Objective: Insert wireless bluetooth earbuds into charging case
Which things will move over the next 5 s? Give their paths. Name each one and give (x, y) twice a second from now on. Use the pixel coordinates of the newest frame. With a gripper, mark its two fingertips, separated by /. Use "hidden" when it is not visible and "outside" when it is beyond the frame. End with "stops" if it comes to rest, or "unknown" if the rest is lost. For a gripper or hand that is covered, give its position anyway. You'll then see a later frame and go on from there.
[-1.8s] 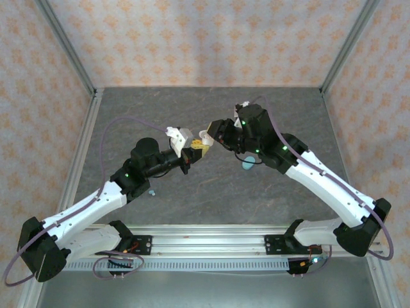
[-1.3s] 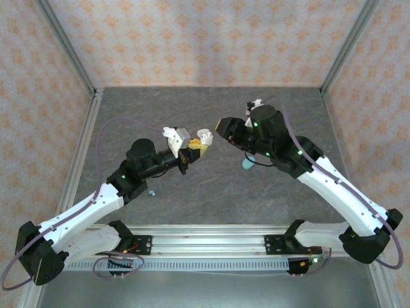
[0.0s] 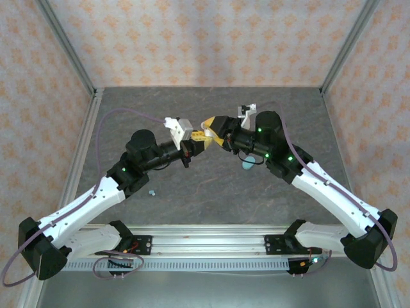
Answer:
white charging case: (208, 130) (206, 129) (207, 130) (210, 131) (216, 139) (220, 143) (220, 143) (224, 148) (222, 138) (219, 129) hidden
robot's left gripper: (210, 136)/(210, 136) (209, 130)/(215, 137) (211, 132)/(213, 134) (212, 135)/(214, 138) (218, 144)/(219, 147) (221, 145)/(221, 148) (222, 145)/(223, 148) (225, 148)/(226, 151) (223, 138)/(225, 141) (218, 127)/(220, 127) (218, 134)/(221, 134)
robot's right gripper: (204, 128)/(208, 132) (203, 127)/(208, 130) (204, 128)/(208, 131) (218, 125)/(230, 127) (225, 133)/(228, 136) (220, 132)/(222, 134) (221, 137)/(223, 137) (224, 142)/(230, 141) (248, 134)/(265, 135) (253, 155)/(269, 159) (249, 159)/(264, 163)

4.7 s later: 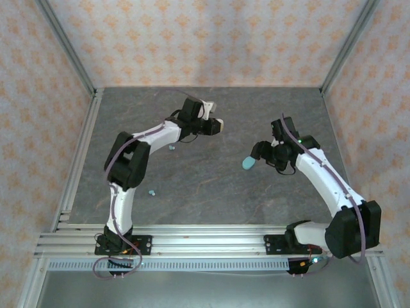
blue charging case: (249, 163) (249, 163) (249, 163) (249, 163) (249, 163) (250, 164) (245, 165) (235, 159) (226, 157) (222, 161) (218, 155)
robot's left gripper: (220, 126)/(222, 126) (213, 131)/(221, 133) (206, 124)/(218, 128) (238, 154)/(249, 164) (240, 161)/(252, 173) (245, 161)/(254, 171) (244, 165)/(248, 170) (232, 156)/(235, 162) (223, 159)/(225, 165) (219, 161)/(220, 168) (210, 149)/(216, 164)
robot's right gripper: (252, 157)/(267, 161) (249, 158)/(264, 162) (256, 155)/(271, 160) (262, 165)/(278, 170) (264, 166)/(280, 172) (264, 166)/(280, 172) (265, 167)/(281, 173) (260, 165)/(272, 171) (230, 160)/(239, 164) (219, 157)/(226, 161) (218, 154)/(220, 157)

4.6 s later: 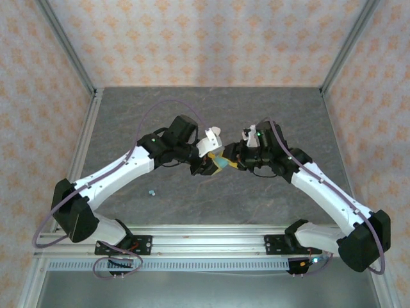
blue charging case: (221, 161) (217, 154) (217, 149) (218, 146) (218, 144) (218, 143) (218, 142) (220, 141) (220, 140) (219, 141) (213, 146)
robot's left gripper: (218, 162)/(220, 169) (202, 142)/(210, 159) (207, 134)/(214, 149) (217, 138)/(222, 151) (218, 138)/(223, 151) (219, 137)/(223, 147) (219, 136)/(224, 147) (220, 136)/(224, 146) (221, 138)/(224, 145) (218, 140)/(220, 146) (212, 144)/(213, 151)
robot's right gripper: (219, 157)/(223, 160) (218, 153)/(220, 155) (219, 146)/(220, 149) (220, 143)/(221, 146) (220, 141)/(221, 144) (220, 139)/(221, 143) (221, 140)/(221, 143) (222, 139)/(223, 142) (223, 138)/(223, 141) (235, 132)/(241, 136) (225, 151)/(232, 143)

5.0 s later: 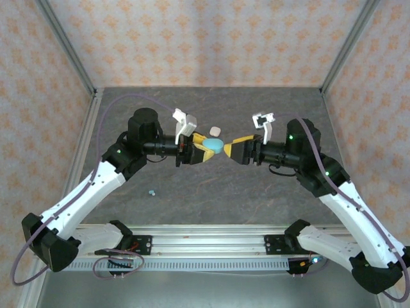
robot's left gripper: (212, 145)/(213, 151) (212, 146)/(213, 153) (211, 146)/(212, 152) (210, 143)/(212, 150) (212, 149)/(212, 156) (212, 149)/(212, 156) (212, 149)/(213, 155) (212, 150)/(213, 156) (212, 151)/(213, 157) (207, 147)/(209, 162) (198, 144)/(203, 165)
robot's right gripper: (224, 151)/(232, 143) (216, 157)/(221, 147) (216, 150)/(218, 145) (217, 142)/(220, 139) (218, 133)/(224, 131) (224, 147)/(230, 136) (214, 157)/(222, 144) (214, 145)/(223, 134) (212, 143)/(215, 138) (213, 140)/(214, 138) (209, 148)/(210, 146)

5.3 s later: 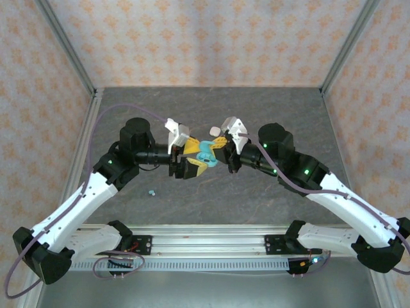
blue charging case: (208, 154) (206, 154) (203, 152) (194, 153) (181, 160) (167, 171) (163, 175) (162, 175) (161, 174) (162, 174) (174, 166)
blue earbud: (152, 193) (152, 193) (152, 193) (152, 193) (152, 193) hidden hidden hidden hidden hidden (230, 176)
robot's left gripper: (204, 148)/(207, 165) (205, 156)/(205, 164) (201, 154)/(202, 161) (190, 156)/(193, 162) (178, 163)/(181, 170) (162, 174)/(166, 181) (159, 178)/(163, 185) (158, 178)/(162, 185) (157, 177)/(161, 184) (158, 177)/(162, 184) (170, 170)/(173, 176)
robot's right gripper: (209, 148)/(209, 146) (207, 148)/(208, 147) (203, 153)/(208, 143) (207, 143)/(213, 135) (210, 133)/(217, 131) (170, 167)/(175, 165) (149, 190)/(155, 184) (146, 195)/(152, 188) (150, 196)/(154, 189) (158, 190)/(160, 187) (224, 175)/(227, 174)

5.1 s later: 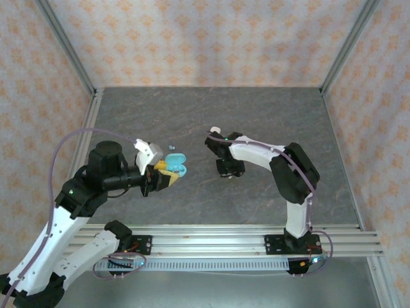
blue charging case: (176, 165) (179, 161) (183, 158) (185, 157) stops
blue earbud: (230, 176) (230, 176) (232, 177) (226, 175) (222, 173) (220, 172) (220, 172) (220, 172) (220, 172) hidden hidden
robot's left gripper: (171, 169)/(175, 175) (176, 163)/(180, 170) (179, 162)/(182, 168) (182, 160)/(185, 166) (182, 161)/(185, 167) (182, 162)/(185, 168) (182, 163)/(185, 169) (182, 164)/(185, 170) (182, 164)/(185, 170) (181, 165)/(184, 171) (184, 162)/(187, 168)
robot's right gripper: (228, 177)/(231, 175) (228, 177)/(234, 177) (225, 175)/(233, 175) (232, 178)/(238, 179) (230, 174)/(236, 175) (220, 168)/(226, 169) (215, 170)/(222, 171) (216, 172)/(223, 173) (214, 172)/(221, 172) (218, 173)/(220, 173) (221, 162)/(223, 162)

